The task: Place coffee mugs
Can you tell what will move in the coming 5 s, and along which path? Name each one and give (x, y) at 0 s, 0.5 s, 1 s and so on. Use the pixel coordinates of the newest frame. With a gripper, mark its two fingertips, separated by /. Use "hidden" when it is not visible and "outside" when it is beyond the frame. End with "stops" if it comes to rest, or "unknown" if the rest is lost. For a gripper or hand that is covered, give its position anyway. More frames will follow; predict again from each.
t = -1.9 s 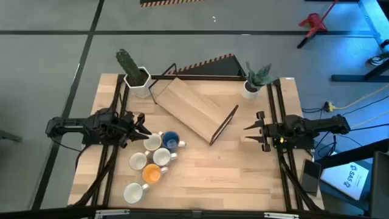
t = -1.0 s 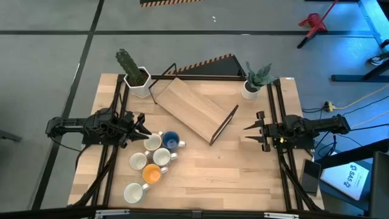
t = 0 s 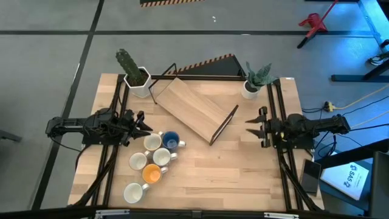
cream mug: (153, 142) (153, 142) (153, 142) (153, 142) (153, 142) (153, 142) (153, 142) (153, 142) (153, 140) (152, 135) (156, 122)
robot's left gripper: (153, 129)/(151, 133) (147, 101)/(147, 104) (146, 100)/(146, 102) (135, 91)/(132, 93) (157, 115)/(157, 118) (148, 123)/(150, 129) (150, 129)/(151, 135) (150, 132)/(151, 138) (151, 134)/(151, 135) (148, 129)/(148, 130) (151, 118)/(151, 118)
robot's right gripper: (246, 127)/(246, 121) (253, 107)/(255, 102) (251, 106)/(254, 101) (252, 105)/(255, 100) (252, 105)/(255, 100) (252, 105)/(255, 100) (250, 106)/(254, 101) stops

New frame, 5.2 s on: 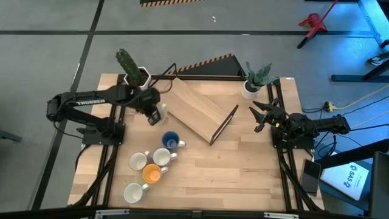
cream mug: (159, 116) (171, 94) (177, 83) (176, 84) (176, 84) (175, 84) (175, 84) hidden (174, 80) stops
robot's left gripper: (155, 109)/(155, 110) (172, 86)/(172, 87) (173, 77)/(173, 77) (173, 76)/(173, 77) (173, 76)/(174, 78) (175, 73)/(175, 76) (178, 72)/(179, 75) (175, 103)/(175, 103) (175, 91)/(175, 91) (173, 89)/(173, 89) (171, 112)/(171, 112)

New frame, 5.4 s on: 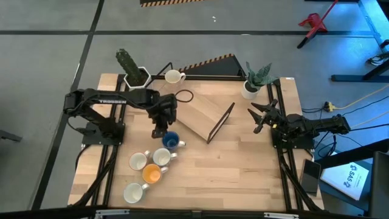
blue mug: (172, 141) (172, 141) (170, 140) (181, 117) (192, 93) (191, 92) (192, 93) stops
robot's left gripper: (168, 128)/(167, 133) (170, 130)/(169, 136) (170, 131)/(170, 132) (178, 112)/(179, 112) (188, 86)/(188, 86) (184, 87)/(185, 87) (186, 89)/(187, 89) stops

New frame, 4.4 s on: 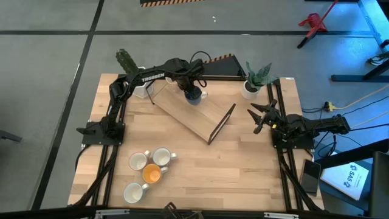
robot's left gripper: (189, 91)/(189, 91) (188, 90)/(188, 90) (188, 90)/(189, 90) (189, 90)/(189, 91) (188, 90)/(188, 91) (188, 90)/(189, 90) (189, 91)/(189, 91) (188, 91)/(190, 93) (188, 89)/(191, 93) (187, 86)/(190, 90) (166, 111)/(168, 117)

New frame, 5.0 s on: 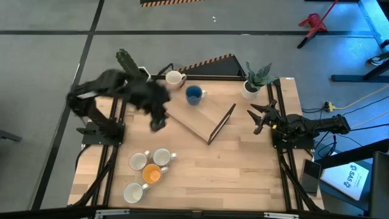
white mug with red pattern: (139, 161) (139, 161) (139, 161) (139, 158) (137, 152) (151, 137) (181, 117) (201, 106) (209, 109) stops
robot's left gripper: (166, 111)/(168, 117) (148, 145)/(150, 151) (137, 150)/(139, 155) (137, 156)/(138, 158) (135, 149)/(135, 149) (146, 134)/(146, 134) (175, 110)/(176, 110) (197, 99)/(197, 100) (207, 101)/(207, 101) (210, 102)/(210, 102) (210, 103)/(211, 104)

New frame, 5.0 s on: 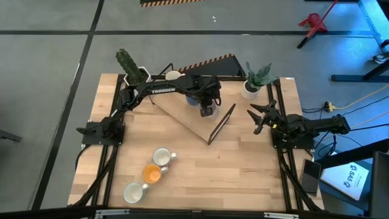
white mug with gray rim: (163, 157) (163, 157) (163, 157) (163, 157) (163, 157) hidden hidden hidden (168, 153) (170, 125) (170, 105)
robot's left gripper: (210, 103)/(211, 104) (210, 103)/(210, 104) (214, 98)/(214, 102) (210, 92)/(211, 97) (171, 123)/(172, 128) (174, 157)/(175, 162) (167, 161)/(169, 165) (167, 161)/(168, 164) (173, 153)/(173, 154) (171, 120)/(171, 120) (168, 104)/(169, 105)

